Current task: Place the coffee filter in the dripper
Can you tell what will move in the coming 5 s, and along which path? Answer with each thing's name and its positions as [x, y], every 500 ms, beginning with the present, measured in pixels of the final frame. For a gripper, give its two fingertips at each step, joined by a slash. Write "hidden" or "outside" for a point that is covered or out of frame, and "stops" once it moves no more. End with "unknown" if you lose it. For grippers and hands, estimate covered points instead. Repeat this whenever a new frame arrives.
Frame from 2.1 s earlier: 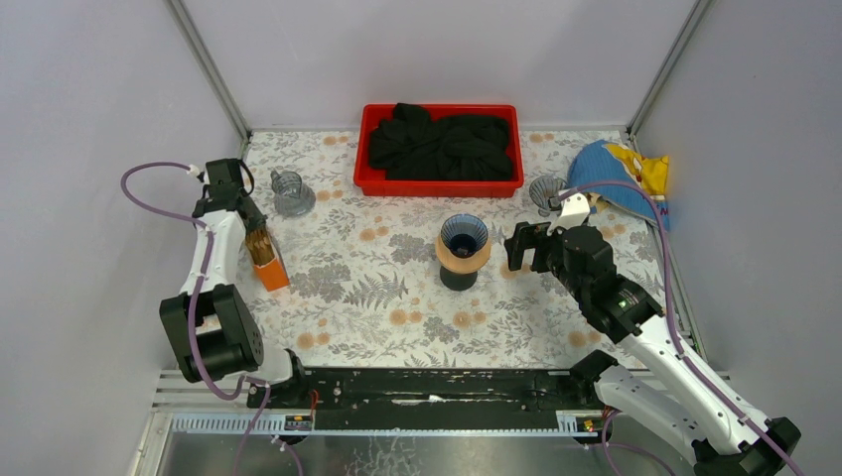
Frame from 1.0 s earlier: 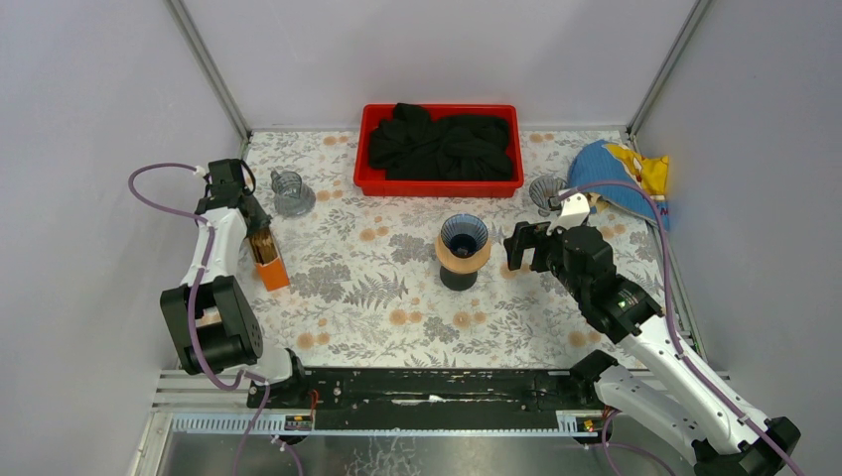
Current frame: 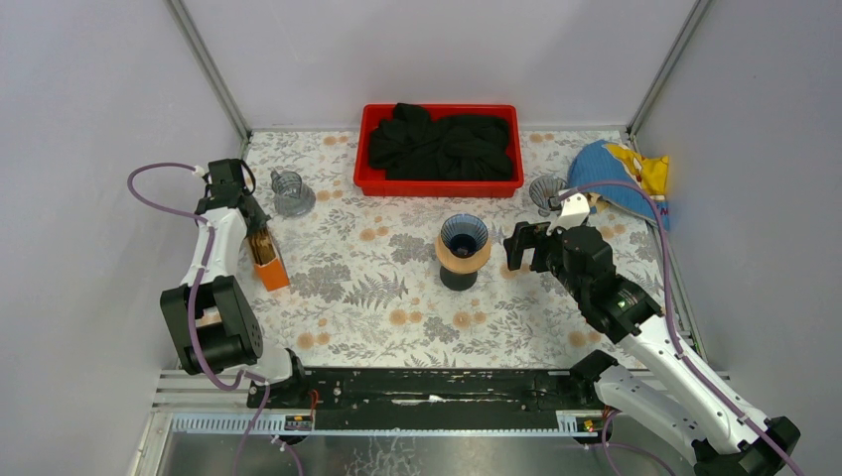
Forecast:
robot's left gripper: [254, 226]/[254, 226] [250, 223]/[250, 223] [246, 220]/[252, 217] [248, 222]/[253, 220] [245, 223]/[250, 220] [242, 224]/[249, 220] [241, 223]/[248, 219] [244, 224]/[251, 220] [248, 223]/[253, 220] [249, 220]/[249, 220] [238, 205]/[239, 205]

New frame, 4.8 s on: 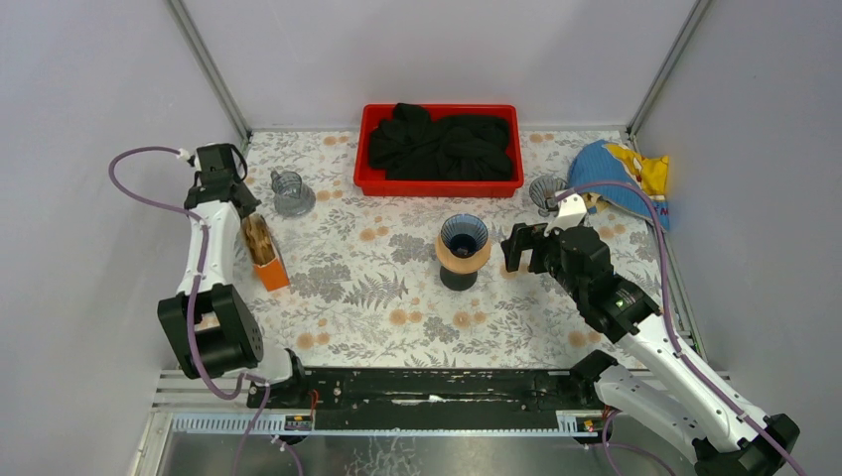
robot's left gripper: [241, 210]/[241, 210] [242, 207]/[245, 205] [244, 220]/[250, 216] [251, 229]/[256, 225] [254, 233]/[259, 230] [257, 238]/[261, 235] [259, 237]/[265, 233] [260, 239]/[266, 236] [261, 241]/[265, 239] [263, 243]/[263, 242] [251, 232]/[251, 232]

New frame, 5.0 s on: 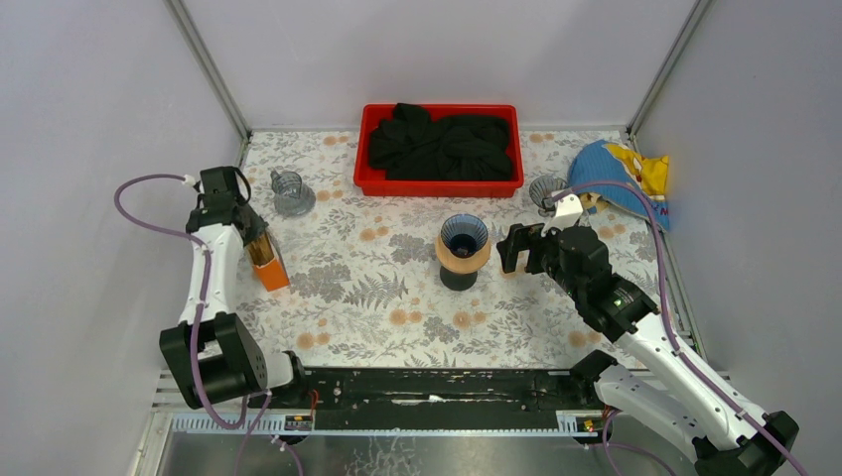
robot's left gripper: [253, 233]/[253, 233] [239, 226]/[239, 226] [241, 239]/[244, 237] [247, 235]/[254, 230] [255, 234]/[259, 231] [256, 238]/[260, 235] [258, 239]/[262, 236] [258, 236]/[258, 236] [242, 221]/[242, 221] [236, 213]/[236, 213] [242, 228]/[243, 227]

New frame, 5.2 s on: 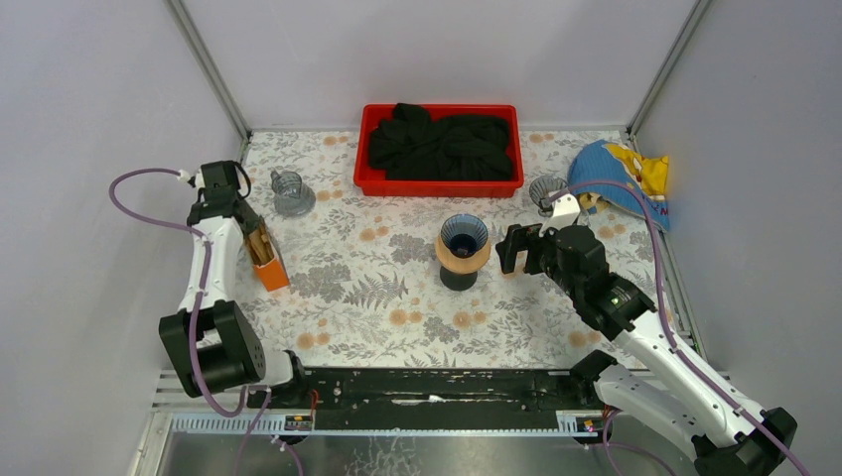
robot's left gripper: [242, 230]/[245, 228] [245, 227]/[245, 227] [237, 213]/[237, 213] [238, 221]/[239, 221] [236, 225]/[246, 217] [232, 219]/[248, 207] [232, 214]/[249, 203] [236, 205]/[251, 195] [244, 206]/[255, 199] [241, 209]/[251, 202] [237, 211]/[248, 205]

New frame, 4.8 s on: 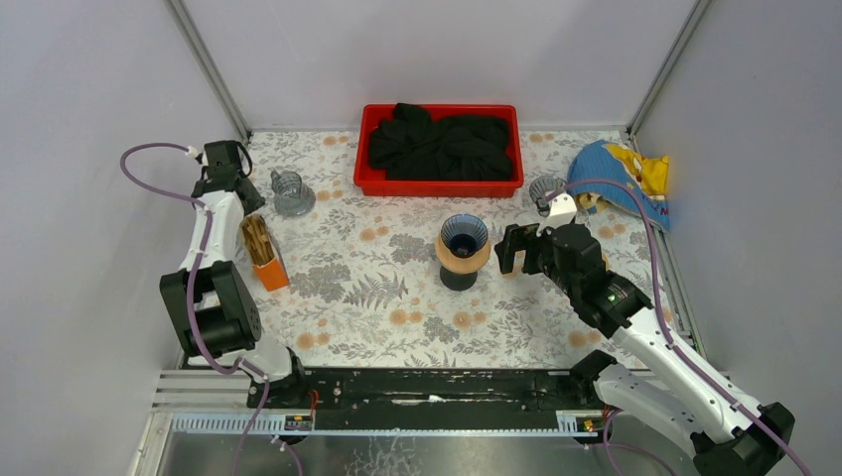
brown paper coffee filter: [258, 243] [258, 243] [258, 243] [258, 243] [256, 241] [250, 233] [251, 234] [254, 237] [256, 228] [261, 205] [329, 222]
robot's left gripper: [241, 211]/[251, 204] [236, 211]/[244, 206] [238, 215]/[245, 210] [242, 218]/[246, 215] [245, 216]/[245, 216] [229, 197]/[229, 196] [221, 203]/[236, 192] [232, 217]/[242, 210] [235, 209]/[235, 209] [244, 184]/[244, 184] [316, 202]/[316, 202]
robot's right gripper: [496, 246]/[534, 239] [496, 246]/[534, 239] [496, 246]/[534, 239] [496, 246]/[534, 239] [496, 246]/[534, 239] [496, 246]/[534, 239] [496, 246]/[534, 239] [495, 247]/[533, 240] [494, 249]/[531, 241] [488, 247]/[524, 236] [457, 245]/[485, 228]

